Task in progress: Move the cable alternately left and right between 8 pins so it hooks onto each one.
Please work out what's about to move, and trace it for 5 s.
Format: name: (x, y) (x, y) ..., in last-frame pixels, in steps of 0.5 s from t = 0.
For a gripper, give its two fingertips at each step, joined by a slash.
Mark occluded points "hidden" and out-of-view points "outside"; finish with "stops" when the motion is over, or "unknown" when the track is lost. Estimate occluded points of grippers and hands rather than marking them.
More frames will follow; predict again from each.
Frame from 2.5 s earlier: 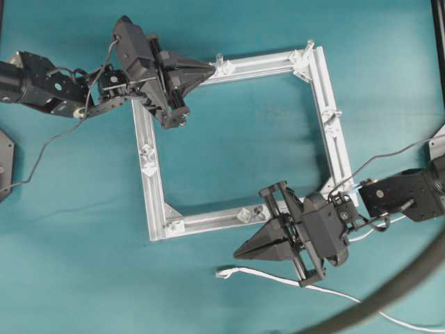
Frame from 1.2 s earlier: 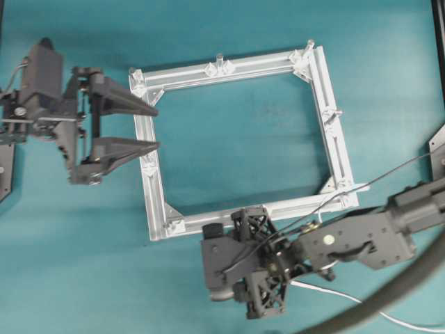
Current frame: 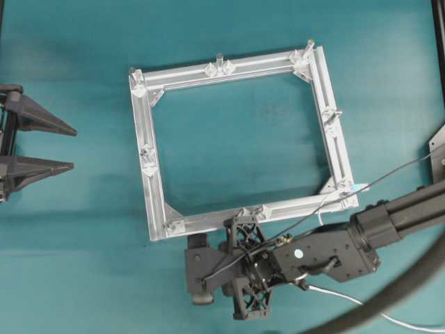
white cable: (369, 270) (372, 270) (382, 270) (372, 257) (365, 241) (357, 239) (351, 241) (338, 238) (322, 238) (313, 234) (306, 228)
robot's right gripper: (221, 283)/(220, 267) (237, 275)/(236, 265) (269, 240)/(276, 231) (260, 191)/(268, 185) (239, 162)/(245, 154) (211, 179)/(211, 169) (207, 231)/(202, 223) (182, 264)/(175, 257) (140, 283)/(135, 273) (117, 251)/(121, 241) (131, 212)/(137, 203)

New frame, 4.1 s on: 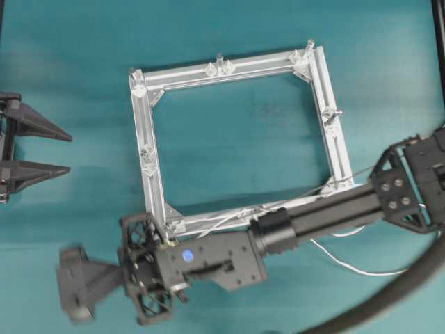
white cable: (318, 238) (312, 232) (305, 227) (297, 219) (289, 211) (282, 203) (275, 199) (264, 197) (252, 196) (245, 195) (244, 194)
robot's right gripper: (130, 276)/(128, 266) (113, 239)/(118, 229) (135, 204)/(141, 196) (169, 178)/(177, 172) (164, 119)/(171, 114) (135, 117)/(140, 110) (117, 118)/(121, 109) (94, 83)/(97, 74) (93, 34)/(99, 26) (111, 15)/(119, 9) (131, 36)/(138, 31)

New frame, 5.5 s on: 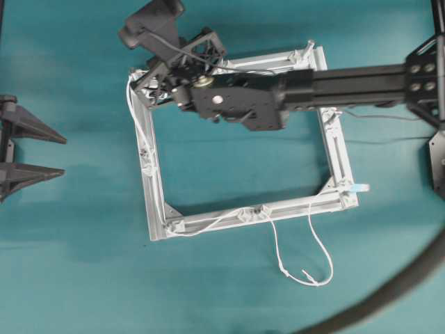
white cable: (239, 189) (236, 187) (232, 180) (224, 166) (224, 157) (224, 149) (224, 144) (225, 141) stops
robot's left gripper: (59, 130)/(53, 175) (39, 126)/(31, 173) stops
robot's right gripper: (158, 56)/(166, 50) (161, 80)/(168, 73) (191, 93)/(198, 86) (247, 103)/(254, 96) (288, 92)/(295, 85) (290, 49)/(296, 40) (314, 48)/(319, 39) (319, 24)/(323, 15) (320, 17)/(324, 8) (319, 40)/(324, 32) (321, 59)/(327, 52)

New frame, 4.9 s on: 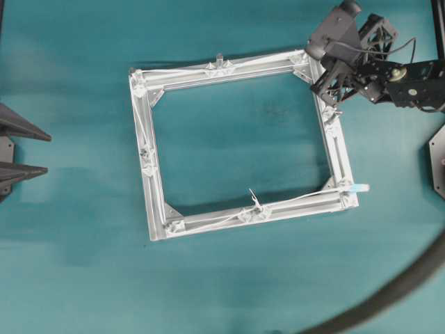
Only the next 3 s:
robot's right gripper: (323, 54)/(329, 47) (321, 77)/(328, 73) (326, 83)/(328, 82) (324, 83)/(327, 82) (308, 90)/(338, 77) (308, 85)/(336, 71) (329, 111)/(345, 89)

